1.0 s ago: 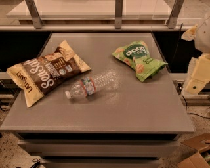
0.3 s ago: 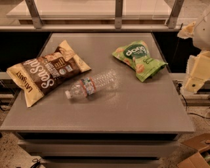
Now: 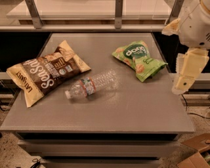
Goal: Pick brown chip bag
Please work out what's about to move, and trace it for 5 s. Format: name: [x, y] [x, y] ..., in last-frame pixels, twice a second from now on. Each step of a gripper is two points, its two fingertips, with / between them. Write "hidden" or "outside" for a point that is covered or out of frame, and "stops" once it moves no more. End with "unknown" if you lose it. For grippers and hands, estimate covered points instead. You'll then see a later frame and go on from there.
robot gripper: [177, 93]/[163, 33] [157, 88]/[137, 28] [142, 85]/[116, 24] [132, 81]/[104, 18] [114, 71]/[77, 14] [90, 67]/[49, 15] [75, 66]/[35, 20] [67, 64]/[26, 19] [54, 62]/[10, 18] [53, 67]/[15, 30] [54, 75]/[20, 41]

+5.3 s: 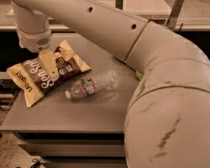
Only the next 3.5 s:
brown chip bag: [46, 72] [46, 71] [46, 71] [44, 65] [43, 58] [41, 51] [40, 45] [38, 41]
robot gripper: [55, 80]/[24, 48] [56, 79]/[30, 50] [56, 77]/[37, 54] [53, 69]/[39, 51] [49, 60]/[40, 47] [47, 52]/[41, 42] [46, 46]/[39, 36] [45, 42]/[38, 32]

